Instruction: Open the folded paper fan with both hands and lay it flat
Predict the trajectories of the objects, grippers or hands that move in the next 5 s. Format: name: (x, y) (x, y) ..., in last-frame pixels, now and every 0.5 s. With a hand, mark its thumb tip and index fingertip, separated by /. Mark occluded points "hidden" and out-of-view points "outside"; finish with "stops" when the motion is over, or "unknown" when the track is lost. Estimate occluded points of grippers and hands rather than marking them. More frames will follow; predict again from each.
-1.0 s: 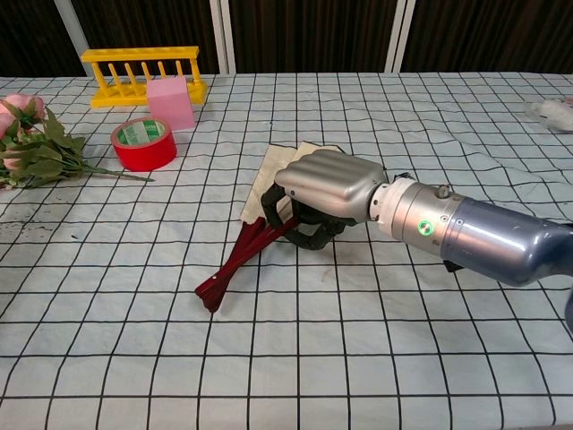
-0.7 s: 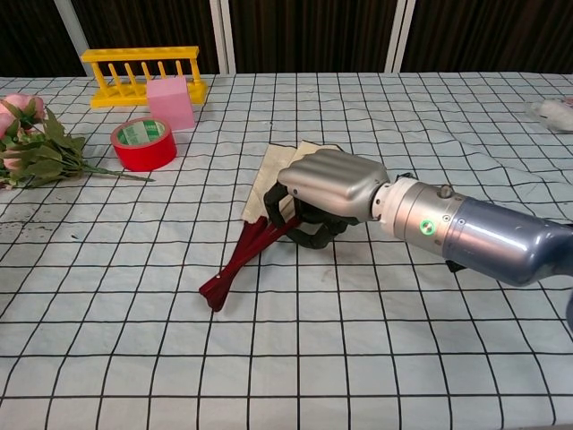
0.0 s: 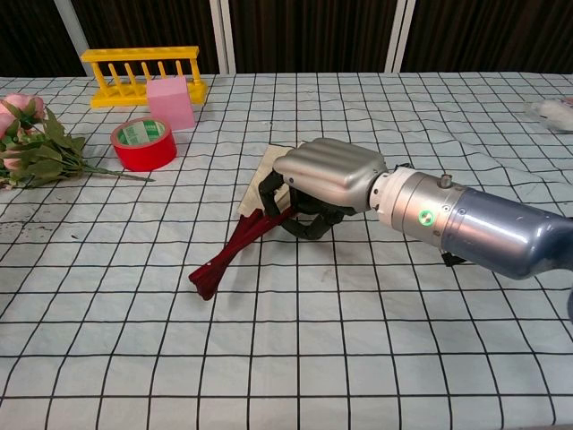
paper folding fan with dark red ribs: (270, 197) (258, 168) (227, 95) (245, 64) (249, 48) (246, 44) (249, 44) (245, 41) (265, 38) (308, 47) (339, 44)
left robot hand: outside outside outside (111, 133)/(125, 34) (152, 127)/(159, 41) (208, 118)/(192, 62) (236, 97)/(210, 76) (197, 76)/(176, 63) (159, 55)/(138, 44) (155, 40)/(135, 30) (180, 11)/(163, 7)
right robot hand: (282, 222)/(274, 216) (267, 173)/(260, 168) (229, 54)/(220, 43) outside outside outside outside outside outside outside outside

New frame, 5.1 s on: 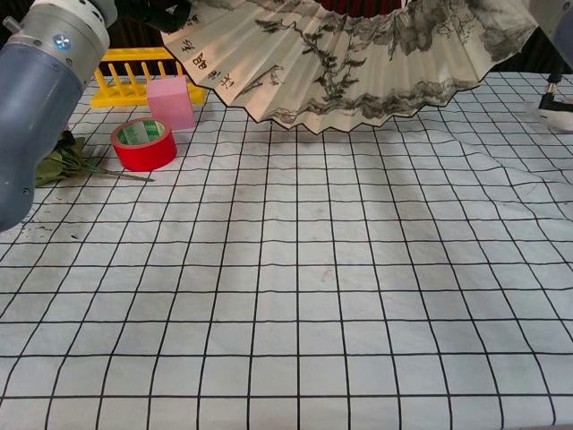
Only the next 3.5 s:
paper folding fan with dark red ribs: (345, 43) (353, 49) (349, 59) (324, 95) (289, 149) (267, 185) (266, 204) (267, 207)
left robot hand: (186, 4)/(170, 2) (201, 13)/(183, 5) (209, 26)/(188, 14) (199, 56)/(190, 39) (179, 99)/(191, 74) (155, 158)/(177, 78) (57, 170)/(83, 58) outside
right robot hand: outside (460, 9)/(467, 2) (450, 33)/(463, 20) (459, 73)/(465, 26) (486, 113)/(473, 15) (506, 134)/(485, 21) (529, 152)/(503, 33) outside

